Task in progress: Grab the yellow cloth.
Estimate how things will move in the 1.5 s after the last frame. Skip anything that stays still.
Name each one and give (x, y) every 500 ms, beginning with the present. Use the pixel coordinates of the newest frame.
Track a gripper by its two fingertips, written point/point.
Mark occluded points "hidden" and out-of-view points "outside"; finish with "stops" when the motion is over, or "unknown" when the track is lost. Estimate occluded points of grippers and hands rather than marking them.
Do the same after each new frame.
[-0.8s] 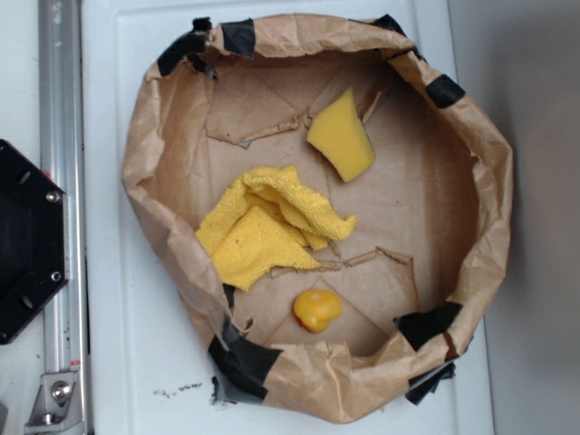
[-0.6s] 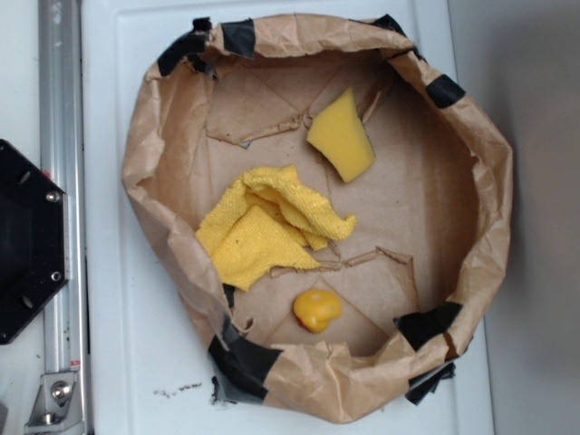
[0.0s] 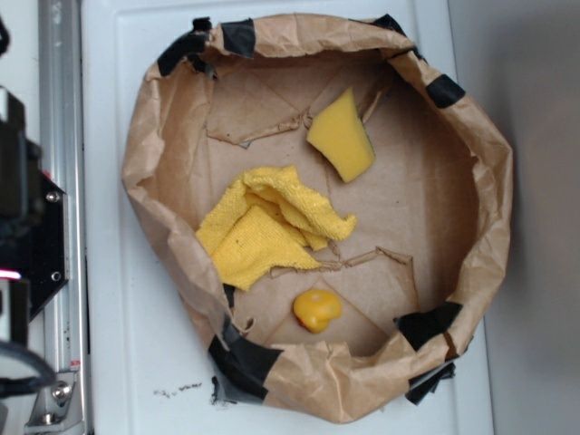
black robot gripper: outside (59, 159)/(50, 231) (210, 131)/(207, 207) (265, 159)/(262, 219)

